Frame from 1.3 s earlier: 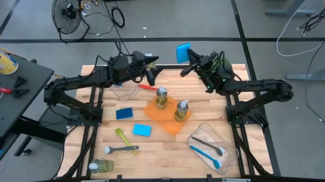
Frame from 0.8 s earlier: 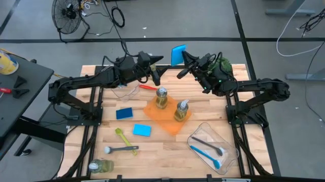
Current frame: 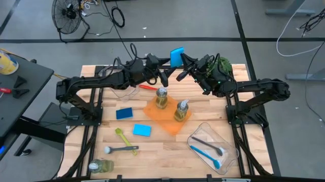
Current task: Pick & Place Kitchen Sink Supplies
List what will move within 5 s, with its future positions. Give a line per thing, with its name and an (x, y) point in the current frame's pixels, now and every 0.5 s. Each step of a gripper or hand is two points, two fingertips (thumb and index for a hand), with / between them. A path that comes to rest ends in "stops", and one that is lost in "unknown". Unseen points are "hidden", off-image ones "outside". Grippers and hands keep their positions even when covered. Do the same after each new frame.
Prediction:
blue sponge: (177, 58) (176, 58) (175, 59) (173, 58) (162, 55) (144, 54) (130, 62) (125, 73) (122, 73) (120, 75) (121, 80)
robot's left gripper: (171, 58)/(177, 67) (173, 61)/(175, 64) (174, 62)/(174, 63) (173, 62)/(173, 63) (163, 58)/(164, 58) (141, 55)/(141, 56) (129, 65)/(129, 65) (119, 74)/(120, 74) (118, 74)/(118, 75) (117, 78)/(117, 78) (116, 85)/(117, 86)
robot's right gripper: (181, 54)/(181, 54) (179, 55)/(179, 55) (179, 56)/(179, 55) (177, 57)/(180, 54) (178, 56)/(185, 50) (175, 60)/(182, 54) (174, 62)/(180, 56) (174, 64)/(179, 58) (173, 66)/(179, 61) stops

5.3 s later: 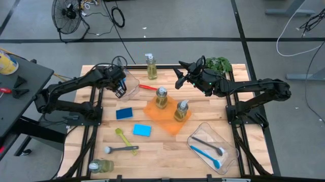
blue sponge: (121, 80) (124, 82) (127, 84) (129, 87) (130, 89) stops
robot's left gripper: (117, 85)/(117, 86) (120, 84)/(121, 84) (124, 88)/(125, 88) (123, 86)/(126, 89) (122, 85)/(127, 90) (138, 81)/(141, 85) (144, 79)/(146, 85) (147, 73)/(148, 78) (145, 62)/(147, 66) (146, 51)/(151, 57) (152, 45)/(156, 54)
robot's right gripper: (173, 67)/(179, 62) (173, 67)/(179, 62) (173, 67)/(179, 62) (173, 67)/(179, 62) (173, 67)/(179, 62) (170, 70)/(175, 65) (171, 76)/(173, 71) (181, 72)/(183, 67) (181, 73)/(183, 68) (181, 73)/(183, 68) (180, 77)/(182, 71)

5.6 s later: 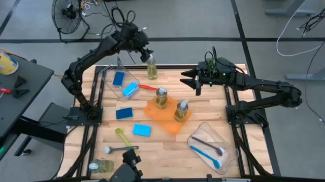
soap dispenser bottle: (151, 68) (151, 68) (151, 68) (151, 68) (151, 68) (151, 68) (151, 68) (151, 67) (151, 62) (151, 59) (151, 64)
robot's left gripper: (149, 44)/(153, 52) (148, 49)/(151, 57) (141, 54)/(145, 61) (145, 56)/(149, 63) (147, 54)/(152, 60) (150, 53)/(155, 59) (151, 54)/(154, 58) (151, 55)/(153, 58) (150, 49)/(152, 52) (150, 43)/(152, 47) (153, 51)/(154, 55)
robot's right gripper: (180, 80)/(181, 74) (180, 80)/(181, 74) (180, 80)/(181, 74) (180, 80)/(181, 74) (180, 80)/(181, 74) (180, 79)/(182, 72) (180, 79)/(182, 72) (180, 79)/(182, 72) (180, 78)/(182, 71) (182, 74)/(183, 67) (196, 70)/(196, 62)

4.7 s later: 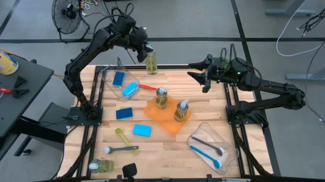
soap dispenser bottle: (151, 61) (152, 67) (149, 72) (142, 81) (151, 93) (161, 101) (167, 106) (170, 112) (171, 116) (172, 118) (173, 120)
robot's left gripper: (152, 47)/(153, 50) (153, 53)/(154, 58) (148, 58)/(149, 63) (143, 68)/(143, 73) (149, 80)/(148, 86) (164, 91)/(162, 96) (172, 99)/(170, 105) (175, 105)/(173, 110) (177, 110)/(175, 114) (179, 115)/(177, 119) (179, 116)/(177, 120)
robot's right gripper: (188, 72)/(189, 65) (201, 68)/(201, 61) stops

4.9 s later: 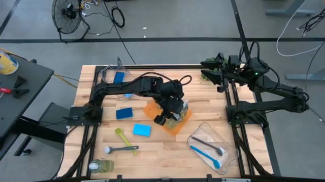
robot's left gripper: (180, 116)/(177, 120) (180, 117)/(177, 120) (181, 117)/(177, 121) (181, 111)/(176, 120) (180, 111)/(173, 121) (171, 90)/(167, 102) (151, 74)/(149, 86) (143, 70)/(142, 80) (148, 67)/(148, 76) (148, 75)/(147, 83) (151, 76)/(150, 84)

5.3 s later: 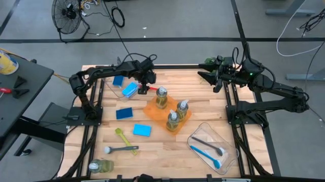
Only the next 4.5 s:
red dish brush: (152, 88) (152, 88) (152, 88) (152, 88) (152, 88) (152, 88) (153, 88) (157, 82) (162, 67) (171, 50)
human hand: outside outside (138, 181)/(141, 176) (139, 181)/(142, 175) (139, 181)/(141, 176) (138, 181)/(141, 177) (138, 181)/(140, 178) (140, 180)/(144, 174) (141, 174)/(146, 164) (145, 177)/(152, 167)
robot's left gripper: (152, 80)/(150, 88) (153, 81)/(151, 89) (153, 82)/(151, 90) (153, 84)/(151, 91) (153, 85)/(151, 91) (152, 86)/(151, 90) (152, 87)/(151, 89) (155, 81)/(155, 83) (159, 66)/(159, 68) (166, 50)/(166, 53)

